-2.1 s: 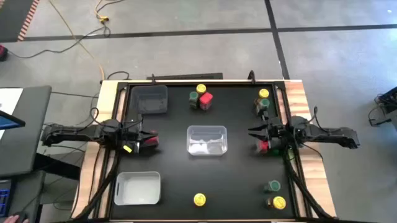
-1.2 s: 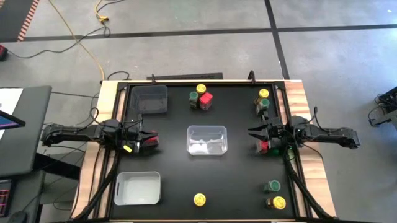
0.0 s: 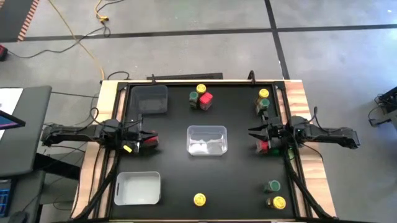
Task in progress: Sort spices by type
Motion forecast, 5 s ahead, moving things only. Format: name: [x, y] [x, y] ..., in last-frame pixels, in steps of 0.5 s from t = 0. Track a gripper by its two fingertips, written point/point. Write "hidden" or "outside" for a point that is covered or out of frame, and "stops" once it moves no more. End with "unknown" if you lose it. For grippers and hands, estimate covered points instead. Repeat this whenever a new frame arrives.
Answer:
robot's left gripper: [158, 136]/[158, 136] [158, 136]/[158, 136] [158, 136]/[158, 136] [158, 136]/[158, 136] [158, 136]/[158, 136] [159, 134]/[159, 136] [159, 132]/[159, 138] [158, 119]/[159, 124] [159, 115]/[160, 120] [158, 111]/[160, 120] [160, 110]/[162, 119]

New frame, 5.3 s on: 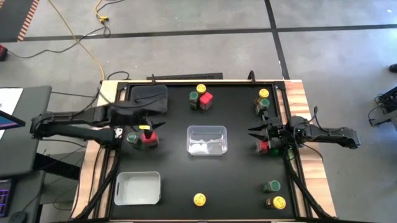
red-lidded spice jar: [150, 139] [150, 139] [150, 139] [150, 139] [150, 139] [152, 139] [159, 145] [166, 151] [173, 157] [154, 169] [141, 177]
robot's left gripper: [163, 113]/[166, 122] [158, 127]/[160, 136] [155, 128]/[156, 139] [151, 131]/[152, 141] [148, 133]/[149, 143] [150, 134]/[152, 142] [157, 129]/[157, 137] [164, 131]/[165, 140] [171, 151]/[170, 162] [152, 165]/[151, 176] [136, 173]/[134, 184]

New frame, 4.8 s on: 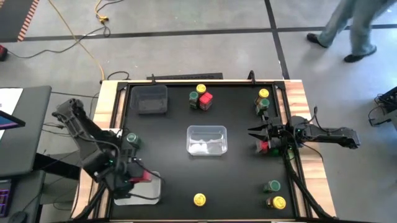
red-lidded spice jar: [143, 177] [138, 179] [133, 180] [132, 181] [133, 181] [133, 181] [134, 183] [134, 183] [133, 181] stops
robot's left gripper: [140, 170]/[138, 182] [131, 172]/[130, 183] [131, 175]/[129, 186] [131, 176]/[129, 186] [131, 176]/[130, 186] [131, 176]/[130, 186] [131, 176]/[130, 187] [132, 179]/[131, 190] [130, 174]/[130, 185] stops

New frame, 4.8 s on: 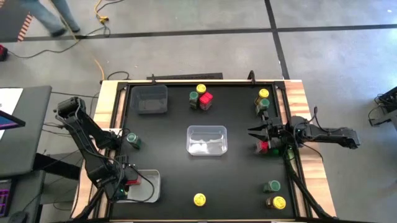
robot's left gripper: [130, 174]/[130, 186] [130, 175]/[129, 188] [126, 169]/[125, 182] [133, 171]/[129, 185] [160, 164]/[156, 178] [178, 133]/[179, 147] [181, 117]/[184, 129] [176, 115]/[180, 127] [168, 117]/[172, 128] [160, 113]/[164, 124] [161, 112]/[164, 123]
robot's right gripper: [249, 134]/[248, 129] [249, 134]/[248, 129] [249, 134]/[248, 129] [249, 134]/[248, 129] [249, 134]/[248, 129] [249, 134]/[248, 129] [249, 134]/[248, 128] [249, 134]/[248, 128] [249, 126]/[250, 121] [248, 111]/[249, 107] [250, 113]/[251, 112]

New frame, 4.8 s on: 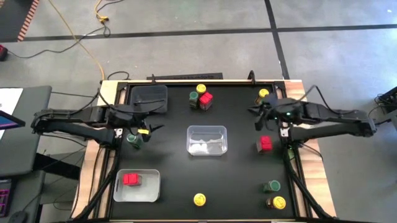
robot's left gripper: [161, 113]/[164, 124] [159, 107]/[164, 119] [160, 107]/[167, 117] [170, 98]/[178, 105] [184, 74]/[190, 82] [196, 73]/[196, 88] [198, 86]/[194, 99] [196, 91]/[193, 104] [195, 92]/[193, 105] stops
robot's right gripper: [246, 109]/[247, 107] [256, 121]/[257, 120] [256, 121]/[257, 120] [253, 117]/[254, 116] [251, 115]/[252, 114] [251, 115]/[252, 114] [249, 116]/[250, 115] stops

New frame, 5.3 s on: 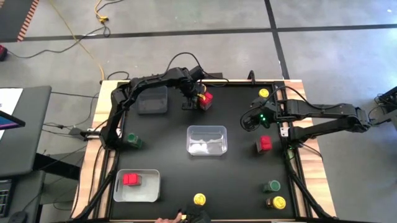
green-lidded spice jar: [194, 100] [194, 99] [184, 78] [166, 72] [150, 77] [148, 86] stops
robot's left gripper: [196, 96]/[194, 105] [193, 97]/[192, 104] [182, 89]/[182, 96] [159, 77]/[161, 83] [145, 92]/[148, 98] [146, 95]/[146, 101] [145, 92]/[146, 98] stops

